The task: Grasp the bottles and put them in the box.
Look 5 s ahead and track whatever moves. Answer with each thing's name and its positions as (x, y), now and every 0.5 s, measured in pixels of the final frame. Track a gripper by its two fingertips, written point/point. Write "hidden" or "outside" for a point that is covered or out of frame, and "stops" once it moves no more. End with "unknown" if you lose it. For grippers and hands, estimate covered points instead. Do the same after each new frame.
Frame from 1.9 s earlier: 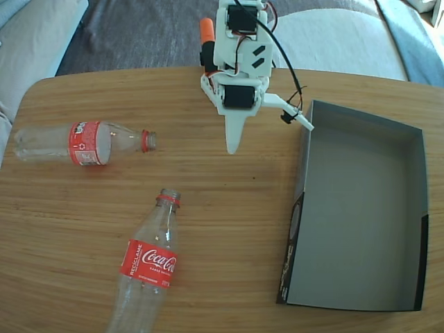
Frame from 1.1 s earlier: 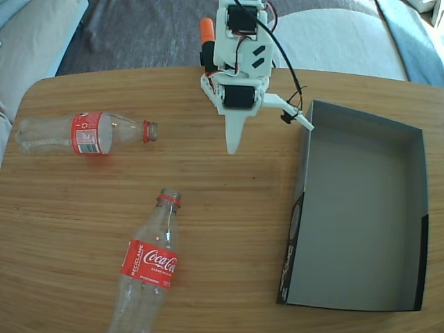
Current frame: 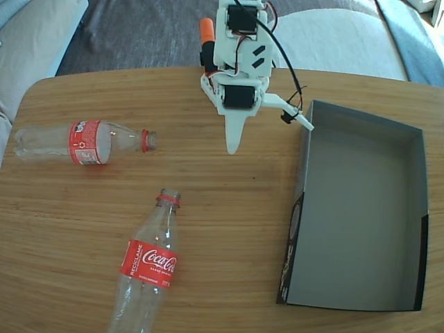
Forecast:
clear bottle with red nutrition label: (83, 142) (82, 144) (82, 147) (82, 146) (82, 145) (83, 142) (84, 135) (86, 127) (85, 130) (82, 147) (80, 154)
gripper: (232, 151)/(232, 151) (232, 151)/(232, 151) (232, 151)/(232, 151) (219, 143)/(219, 143) (209, 149)/(213, 155) (208, 137)/(247, 163) (194, 151)/(234, 177) (156, 178)/(197, 199) (138, 197)/(179, 213) (151, 205)/(192, 218) (159, 206)/(198, 218)

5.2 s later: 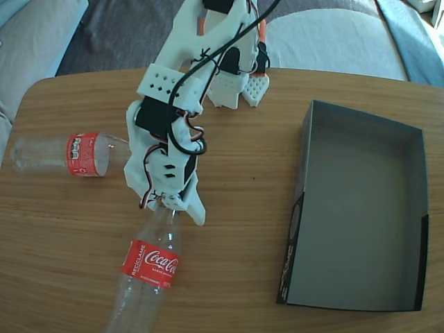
clear bottle with red Coca-Cola label: (147, 271) (146, 271) (137, 272) (125, 277) (134, 278) (213, 262) (265, 233) (317, 203) (355, 183) (348, 194) (340, 206)
clear bottle with red nutrition label: (80, 155) (83, 139) (85, 133) (83, 138) (81, 149) (80, 155) (82, 147) (83, 140) (84, 134) stops
gripper: (159, 211)/(197, 224) (153, 214)/(190, 228) (155, 214)/(174, 222) (155, 214)/(168, 219) (185, 219)/(198, 228) (260, 180)/(277, 185) (312, 134)/(329, 135) (340, 102)/(356, 105) (355, 102)/(369, 105) (351, 120)/(365, 123) (336, 129)/(349, 133)

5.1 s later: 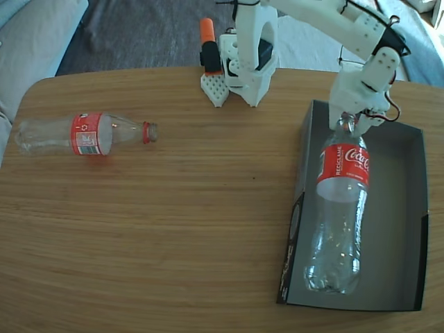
clear bottle with red nutrition label: (84, 135) (84, 134) (83, 137) (84, 134) (84, 135) (83, 139) (82, 147) (81, 151) (82, 146) (83, 140) (84, 136)
gripper: (333, 130)/(346, 134) (337, 134)/(349, 137) (331, 132)/(343, 135) (331, 132)/(364, 143) (339, 147)/(372, 162) (314, 163)/(347, 192) (238, 169)/(239, 209) (199, 127)/(200, 162) (177, 116)/(176, 149) (159, 107)/(157, 139) (155, 113)/(155, 146)

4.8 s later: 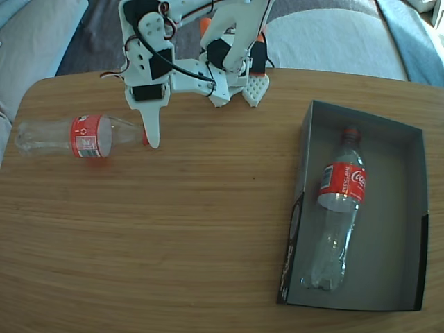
clear bottle with red nutrition label: (83, 137) (84, 136) (83, 140) (82, 147) (80, 153) (80, 151) (80, 149) (67, 152) (55, 155) (88, 181) (152, 222)
gripper: (155, 112)/(155, 146) (158, 117)/(159, 152) (146, 118)/(142, 152) (130, 131)/(126, 164) (130, 131)/(128, 165) (132, 138)/(132, 171) (131, 140)/(131, 167) (131, 140)/(131, 153) (127, 141)/(127, 153) (110, 170)/(110, 183) (211, 195)/(221, 208)

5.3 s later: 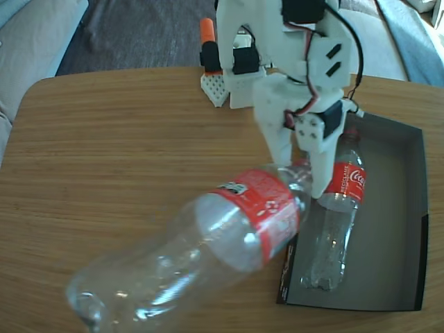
clear bottle with red nutrition label: (193, 249) (329, 213) (413, 193) (412, 200) (401, 210) (402, 214) (401, 218) (393, 225) (386, 227) (383, 226) (380, 225)
gripper: (295, 183)/(313, 191) (378, 133)/(395, 133) (387, 118)/(401, 115) (379, 138)/(393, 138) (384, 138)/(398, 139) (383, 143)/(396, 144) (386, 147)/(398, 147) (376, 163)/(400, 171) (331, 179)/(339, 185) (258, 170)/(258, 170) (225, 160)/(225, 160)

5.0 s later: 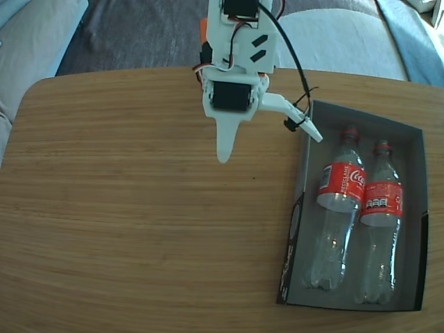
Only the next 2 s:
gripper: (225, 160)/(225, 160) (232, 154)/(232, 154) (239, 156)/(239, 156) (237, 157)/(237, 158) (226, 157)/(226, 157)

